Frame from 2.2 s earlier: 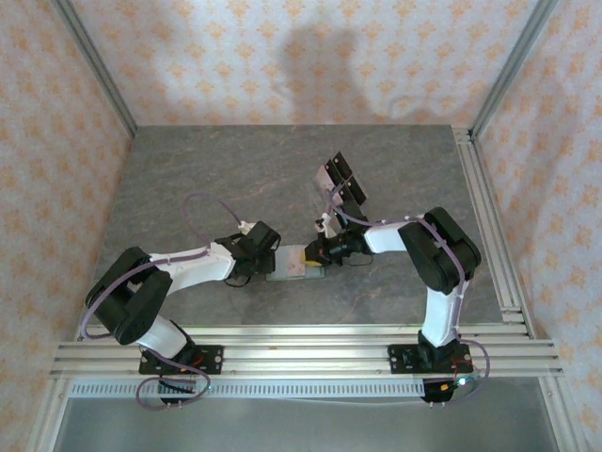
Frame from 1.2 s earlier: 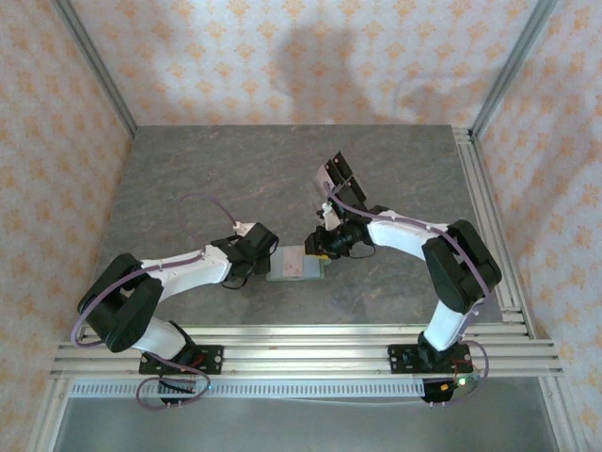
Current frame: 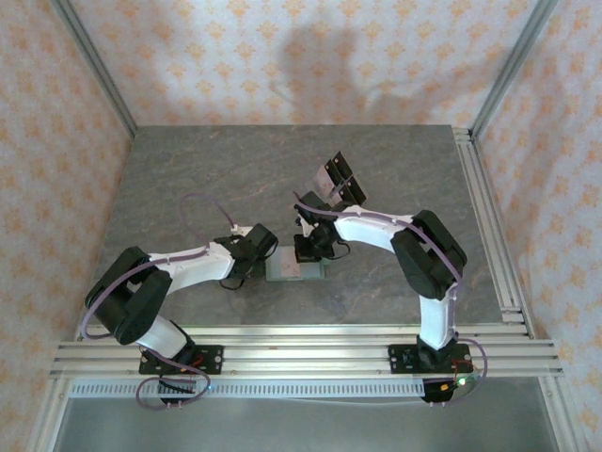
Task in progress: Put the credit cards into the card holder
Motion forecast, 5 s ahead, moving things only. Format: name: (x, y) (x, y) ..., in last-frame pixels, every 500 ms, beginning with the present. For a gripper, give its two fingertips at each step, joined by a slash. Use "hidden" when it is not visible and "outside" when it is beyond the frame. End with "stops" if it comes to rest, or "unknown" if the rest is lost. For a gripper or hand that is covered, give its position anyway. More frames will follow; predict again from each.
pink credit card: (291, 262) (289, 262) (288, 262) (285, 261) (279, 261) (278, 261) stops
robot's right gripper: (301, 261)/(301, 261) (294, 260)/(294, 260) (298, 257)/(298, 257) (298, 263)/(298, 263) (290, 261)/(290, 261) (290, 256)/(290, 256) (296, 263)/(296, 263) (297, 261)/(297, 261) (295, 263)/(295, 263) (291, 265)/(291, 265) (287, 266)/(287, 266)

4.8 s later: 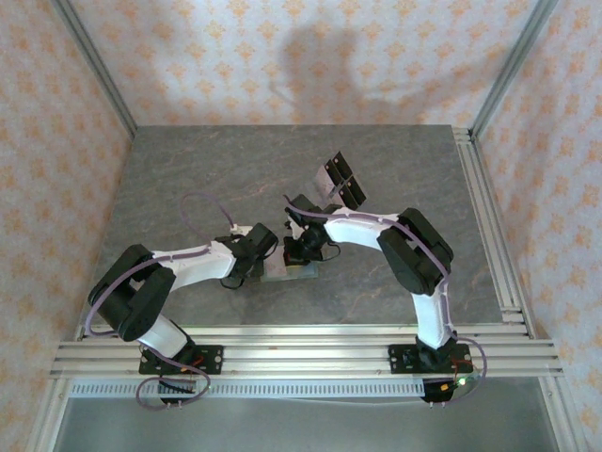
robot's left gripper: (234, 264)/(253, 264) (230, 264)/(249, 263) (225, 266)/(244, 264) (226, 266)/(245, 264) (223, 260)/(244, 256) (242, 256)/(263, 254) (242, 256)/(263, 254) (231, 255)/(253, 252) (233, 258)/(254, 256) stops
robot's right gripper: (288, 265)/(288, 265) (286, 266)/(286, 266) (284, 266)/(284, 266) (277, 269)/(277, 269) (281, 260)/(285, 260) (299, 272)/(299, 272) (312, 261)/(313, 261) (306, 257)/(311, 257) (306, 254)/(317, 254) (308, 250)/(321, 249) (309, 250)/(322, 249)

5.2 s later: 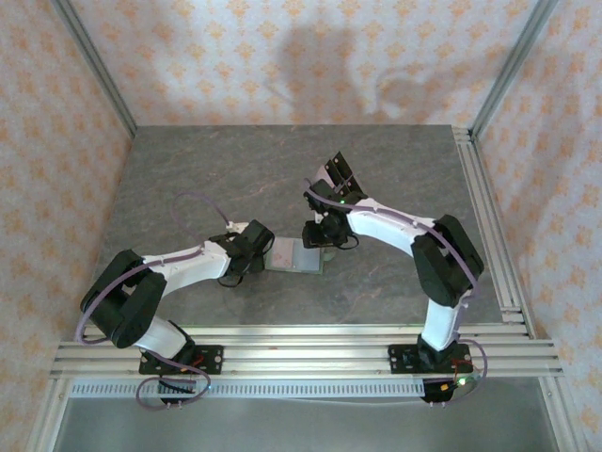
robot's left gripper: (233, 261)/(254, 259) (233, 261)/(254, 259) (234, 261)/(254, 259) (236, 261)/(256, 259) (250, 266)/(270, 265) (258, 273)/(278, 273) (263, 270)/(282, 270) (262, 266)/(281, 265) (260, 262)/(280, 261) (250, 259)/(271, 257) (241, 256)/(262, 252)
robot's right gripper: (310, 244)/(323, 242) (304, 244)/(318, 242) (301, 249)/(314, 248) (291, 251)/(304, 252) (290, 251)/(302, 252) (289, 251)/(302, 252) (289, 251)/(301, 252) (288, 251)/(301, 252) (288, 231)/(301, 234) (298, 238)/(311, 241) (318, 246)/(332, 248)

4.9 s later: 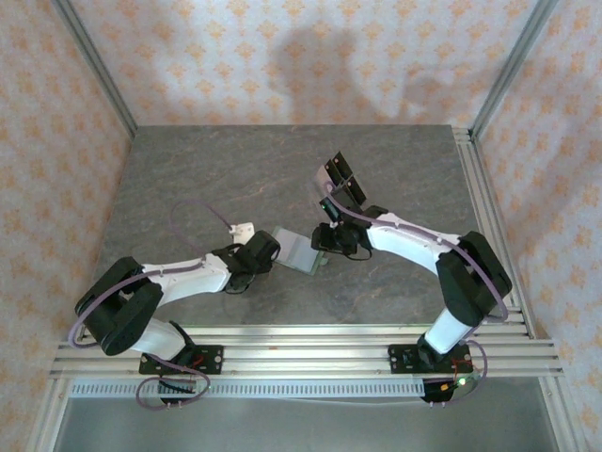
green card holder: (297, 250) (297, 250) (306, 259) (311, 262) (311, 263) (310, 263) stops
pink credit card: (285, 245) (285, 245) (294, 254) (298, 258) (298, 260) (296, 260) stops
robot's left gripper: (241, 257)/(262, 254) (239, 253)/(260, 250) (242, 251)/(264, 248) (261, 250)/(282, 250) (275, 250)/(296, 252) (272, 251)/(292, 253) (267, 248)/(289, 248) (259, 245)/(282, 244) stops
robot's right gripper: (317, 244)/(331, 246) (326, 254)/(326, 254) (338, 257)/(338, 257) (341, 256)/(352, 251) (349, 230)/(363, 229) (335, 217)/(349, 217) (328, 209)/(339, 208) stops

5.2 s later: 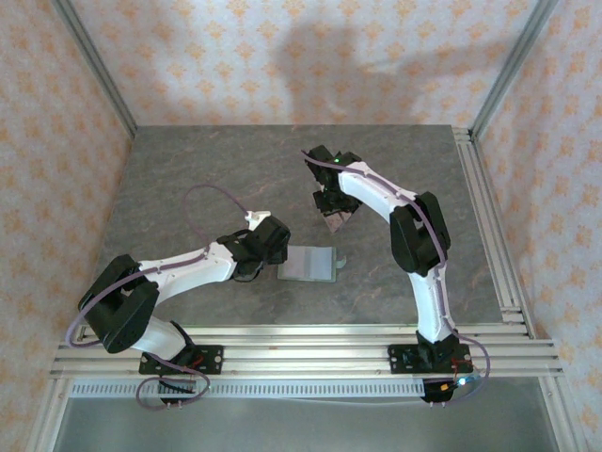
pink credit card: (337, 206) (333, 205) (329, 204) (325, 203) (321, 231) (325, 238) (325, 242) (321, 247) (319, 250) (317, 253) (315, 258)
robot's left gripper: (256, 246)/(279, 246) (255, 248)/(278, 247) (255, 248)/(278, 247) (252, 248)/(275, 247) (240, 260)/(263, 260) (247, 264)/(270, 266) (251, 268)/(274, 270) (264, 254)/(289, 256) (266, 257)/(290, 260) (260, 259)/(283, 262) (259, 259)/(283, 262)
robot's right gripper: (330, 212)/(337, 210) (330, 213)/(331, 212) (327, 212)/(327, 212) (324, 196)/(324, 196) (323, 228)/(323, 228) (328, 237)/(328, 237) (329, 242)/(329, 242) (325, 248)/(325, 248) (323, 249)/(323, 249) (322, 252)/(322, 252) (320, 257)/(320, 257)

